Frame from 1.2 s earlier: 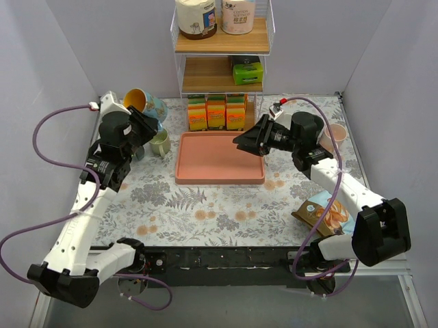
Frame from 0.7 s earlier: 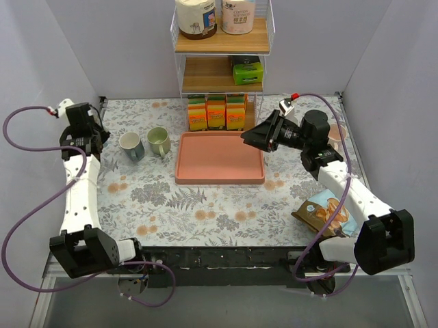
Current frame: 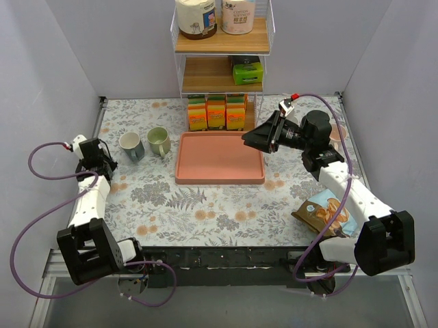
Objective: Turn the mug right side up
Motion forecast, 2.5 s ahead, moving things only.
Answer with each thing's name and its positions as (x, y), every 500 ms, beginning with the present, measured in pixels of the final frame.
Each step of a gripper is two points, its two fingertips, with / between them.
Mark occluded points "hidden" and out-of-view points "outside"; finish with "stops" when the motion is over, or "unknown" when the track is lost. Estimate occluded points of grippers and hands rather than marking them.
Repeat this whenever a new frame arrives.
robot's left gripper: (104, 168)/(108, 165) (116, 171)/(120, 168) (116, 173)/(119, 170) (106, 175)/(125, 160) (100, 150)/(120, 131) (119, 133)/(140, 116)
robot's right gripper: (242, 136)/(244, 141) (242, 137)/(244, 142) (243, 141)/(245, 146) (244, 141)/(245, 146) (258, 123)/(264, 127) (326, 112)/(341, 118)

